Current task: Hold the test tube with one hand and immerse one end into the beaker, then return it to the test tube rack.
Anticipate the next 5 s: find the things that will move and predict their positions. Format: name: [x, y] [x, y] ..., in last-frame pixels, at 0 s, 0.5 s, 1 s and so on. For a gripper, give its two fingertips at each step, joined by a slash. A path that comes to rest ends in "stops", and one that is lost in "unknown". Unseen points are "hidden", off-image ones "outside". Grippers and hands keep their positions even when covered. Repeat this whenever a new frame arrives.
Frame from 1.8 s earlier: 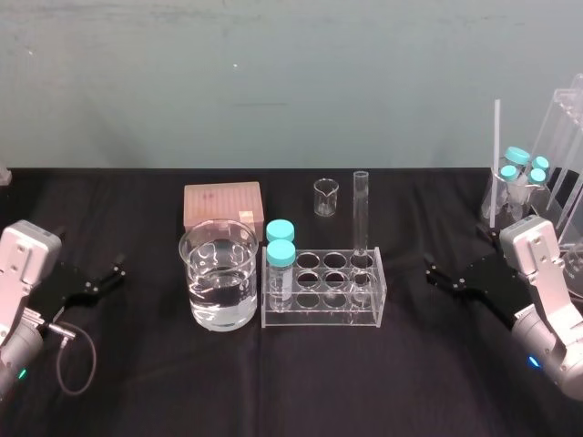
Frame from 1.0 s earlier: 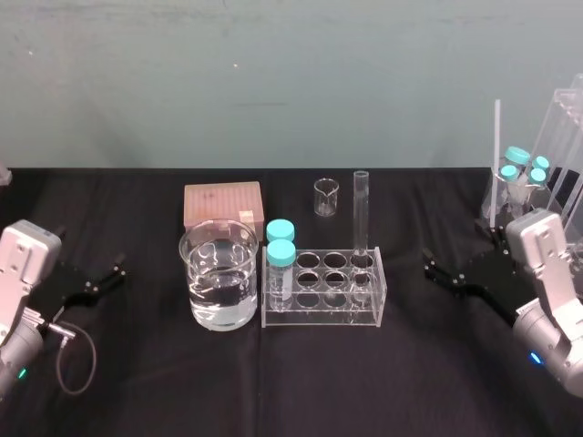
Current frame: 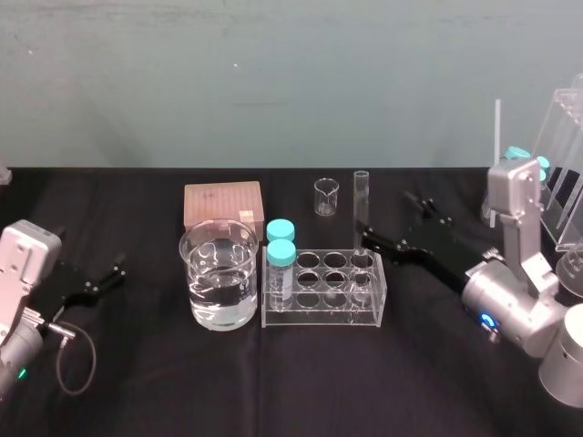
glass test tube: [361, 233] [361, 233] [361, 233] [361, 233] [360, 232] [359, 231] [358, 230] [359, 229] [360, 226] [364, 206] [380, 163]
robot's right gripper: [355, 216]/[400, 195] [334, 208]/[376, 187] [328, 212]/[369, 193] [327, 213]/[369, 194] [334, 209]/[362, 196] [345, 205]/[355, 201] [341, 203]/[351, 198] [336, 203]/[346, 197] [343, 197]/[353, 191] [344, 184]/[354, 179] [363, 127]/[374, 120]

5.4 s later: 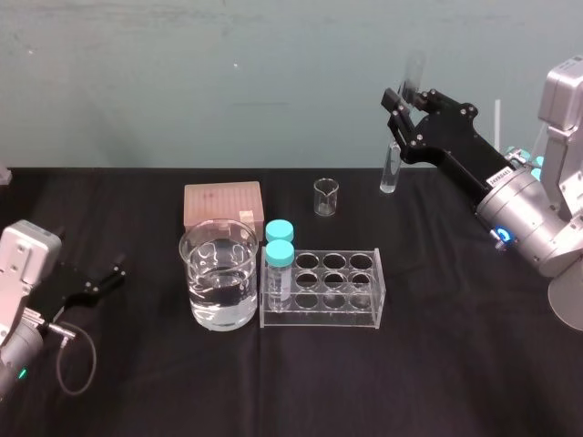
glass test tube: [402, 122] [406, 121] [405, 124] [404, 127] [403, 130] [340, 121] [250, 135] [227, 163] [224, 193] [220, 216] [220, 214]
robot's right gripper: [385, 90]/[397, 84] [390, 89]/[402, 83] [389, 92]/[402, 86] [387, 94]/[400, 89] [386, 98]/[398, 92] [328, 91]/[339, 84] [220, 106]/[230, 96] [189, 152]/[197, 142] [192, 185]/[200, 175] [197, 195]/[205, 187] [199, 190]/[207, 181]

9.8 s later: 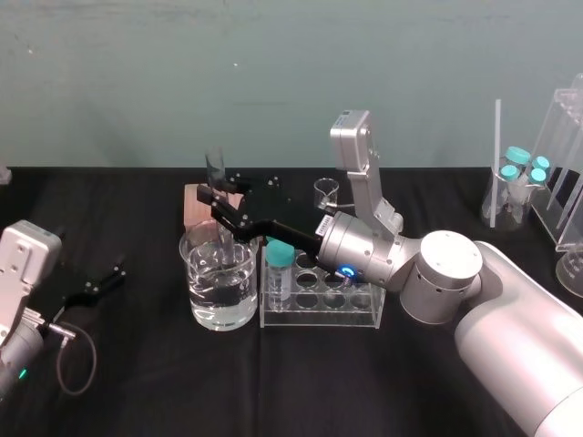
glass test tube: [221, 211] [221, 206] [226, 157] [281, 152] [349, 157] [376, 180] [376, 198] [376, 208] [376, 212] [374, 218] [370, 226]
robot's right gripper: [197, 188]/[205, 179] [195, 179]/[204, 170] [198, 131]/[207, 121] [271, 66]/[282, 57] [352, 109]/[364, 102] [360, 150]/[371, 144] [360, 168]/[370, 163] [361, 179]/[372, 173] [360, 182]/[370, 177] [360, 188]/[370, 182] [355, 195]/[365, 190]

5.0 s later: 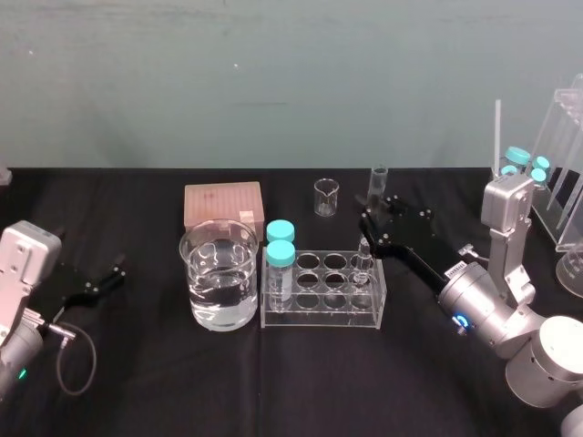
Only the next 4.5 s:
glass test tube: [370, 226] [367, 230] [365, 232] [365, 235] [365, 239] [365, 239] [359, 234] stops
robot's right gripper: [355, 195]/[365, 190] [352, 202]/[362, 197] [349, 204]/[359, 199] [348, 208]/[358, 203] [350, 213]/[360, 208] [350, 213]/[360, 208] [341, 216]/[365, 204] [343, 204]/[386, 182] [423, 198]/[474, 184] [422, 225]/[471, 213]

